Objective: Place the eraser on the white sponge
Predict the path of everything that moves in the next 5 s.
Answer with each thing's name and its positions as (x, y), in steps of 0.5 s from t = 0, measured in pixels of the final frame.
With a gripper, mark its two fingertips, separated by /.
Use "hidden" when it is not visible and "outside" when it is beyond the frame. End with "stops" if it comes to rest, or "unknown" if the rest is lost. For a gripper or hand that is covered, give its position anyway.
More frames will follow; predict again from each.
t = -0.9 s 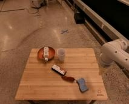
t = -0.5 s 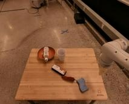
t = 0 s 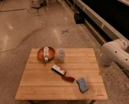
robot's right gripper: (99, 74)/(96, 62) (99, 74)/(96, 62) (99, 74)/(96, 62) (99, 74)/(96, 62) (89, 72)/(83, 62) (79, 74)/(72, 65) (72, 72)/(62, 66) (66, 71)/(55, 68) (64, 65)/(54, 66) (64, 65)/(54, 66) (64, 65)/(54, 68)

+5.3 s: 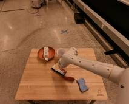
black and white eraser: (59, 70) (59, 70) (59, 70) (59, 70) (60, 70) (63, 71) (70, 74) (76, 79) (81, 84) (83, 85) (83, 86)
robot's right gripper: (63, 67)/(53, 70) (62, 67)/(53, 71) (62, 67)/(54, 72) (62, 68)/(55, 72) (58, 70)/(57, 71) (62, 69)/(61, 69) (69, 74)/(68, 74) (74, 79)/(73, 79) (81, 83)/(76, 83) (88, 83)/(75, 83) (88, 84)/(73, 83)

